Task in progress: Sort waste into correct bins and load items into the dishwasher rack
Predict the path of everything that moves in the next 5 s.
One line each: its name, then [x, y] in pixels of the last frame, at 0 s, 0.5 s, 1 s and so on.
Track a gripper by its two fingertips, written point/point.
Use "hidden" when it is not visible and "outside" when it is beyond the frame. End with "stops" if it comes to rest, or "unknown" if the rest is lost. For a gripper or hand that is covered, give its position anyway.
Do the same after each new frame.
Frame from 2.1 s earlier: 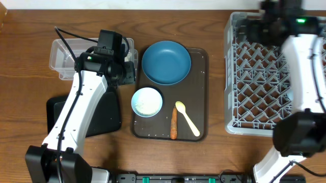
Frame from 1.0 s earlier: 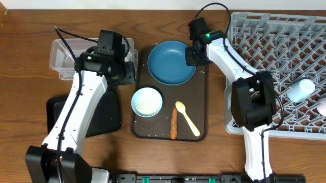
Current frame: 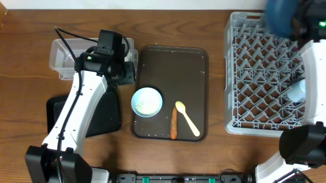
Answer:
dark blue plate: [281, 12] [324, 10] hidden hidden hidden hidden [289, 48] stops
robot's right gripper: outside outside outside outside [318, 44]/outside [304, 25]/outside [284, 35]/[311, 37] [249, 42]/[271, 44] [194, 86]/[212, 80] [177, 113]/[193, 101] [181, 116]/[195, 106]

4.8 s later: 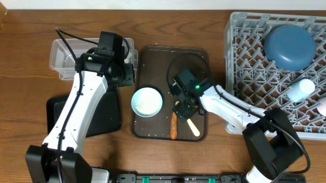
yellow plastic spoon: [187, 118] [187, 118] [187, 118] [187, 118] [188, 118] [188, 118] [183, 111] [180, 106] [181, 107] [183, 108] [182, 109]
robot's right gripper: [180, 116]/[194, 105] [179, 114]/[192, 106] [177, 110]/[187, 103] [177, 113]/[189, 107] [181, 112]/[188, 109] [182, 111]/[188, 109] [181, 111]/[186, 109] [185, 111]/[194, 109] [181, 116]/[193, 111] [187, 118]/[191, 116] [189, 119]/[191, 119]

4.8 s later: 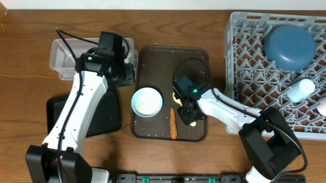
yellow plastic spoon: [183, 108] [181, 110] [178, 111] [177, 112] [177, 112] [178, 111] [182, 110] [184, 111] [188, 111] [194, 106] [216, 93]
robot's right gripper: [189, 119]/[191, 118] [187, 119]/[188, 119] [182, 120]/[182, 120] [176, 123]/[184, 120] [171, 106]/[183, 102] [178, 106]/[185, 105] [182, 107]/[183, 107] [184, 108]/[184, 108] [188, 108]/[188, 108] [193, 102]/[193, 102] [215, 87]/[215, 87]

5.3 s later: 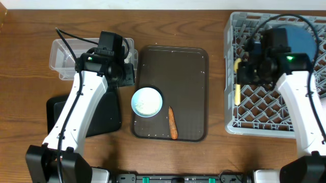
yellow plastic spoon: [237, 81] [244, 89] [238, 96] [236, 98] stops
small light blue bowl: [147, 102] [147, 102] [147, 102] [147, 102] [147, 102] [147, 102] [147, 102] [147, 101] [144, 97] [127, 90] [106, 89]
white rice: [147, 105] [147, 105] [147, 105] [147, 105] [147, 105] [147, 105] [147, 105] [147, 104] [144, 100] [128, 93] [106, 93]
robot's left gripper: [121, 79]/[132, 78] [121, 79]/[132, 78] [121, 79]/[132, 78] [121, 79]/[132, 78] [141, 81]/[152, 82] [161, 96]/[171, 98] [161, 100]/[168, 101] [160, 100]/[165, 101] [159, 102]/[160, 102] [141, 87]/[142, 87] [117, 81]/[118, 80]
robot's right gripper: [238, 78]/[238, 78] [244, 86]/[244, 86] [240, 88]/[244, 88] [237, 87]/[244, 88] [236, 72]/[256, 74] stops

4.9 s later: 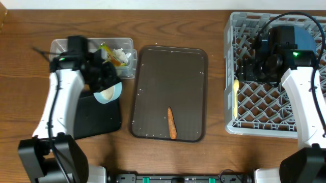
small light blue bowl: [107, 88] [102, 92] [96, 96] [93, 95] [94, 94] [108, 89] [122, 84] [158, 73] [173, 76] [177, 72] [178, 70]
white rice: [106, 91] [101, 103] [96, 113] [96, 114] [96, 114] [96, 113] [96, 112] stops
robot's left gripper: [120, 80]/[120, 80] [103, 89]/[103, 89] [96, 91]/[96, 91] [93, 91]/[93, 90] [92, 90]/[92, 90] [93, 89]/[93, 88] [124, 82]/[124, 82] [172, 76]/[173, 76] [182, 80]/[184, 81] [152, 82]/[160, 83] [119, 89]/[127, 88]
robot's right gripper: [236, 74]/[255, 76] [236, 74]/[255, 76] [236, 75]/[254, 77] [236, 75]/[254, 77] [237, 75]/[254, 77] [237, 75]/[254, 77] [237, 74]/[254, 76] [237, 74]/[254, 76] [237, 74]/[254, 76] [236, 71]/[253, 73] [200, 56]/[214, 54]

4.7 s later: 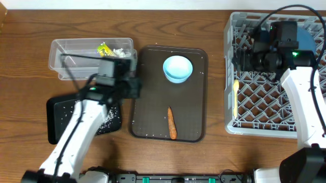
small light blue bowl: [178, 69] [179, 70] [180, 71] [181, 72] [183, 74] [187, 71] [212, 55] [266, 45] hidden hidden [286, 64]
robot's left gripper: [131, 85]/[139, 85] [118, 89]/[127, 88] stops
robot's right gripper: [229, 58]/[244, 59] [188, 63]/[197, 62] [187, 72]/[187, 72] [185, 68]/[191, 68] [193, 68]/[201, 67] [197, 73]/[197, 73] [231, 44]/[231, 44] [298, 46]/[298, 46] [298, 58]/[298, 58] [284, 58]/[284, 58] [297, 57]/[297, 57]

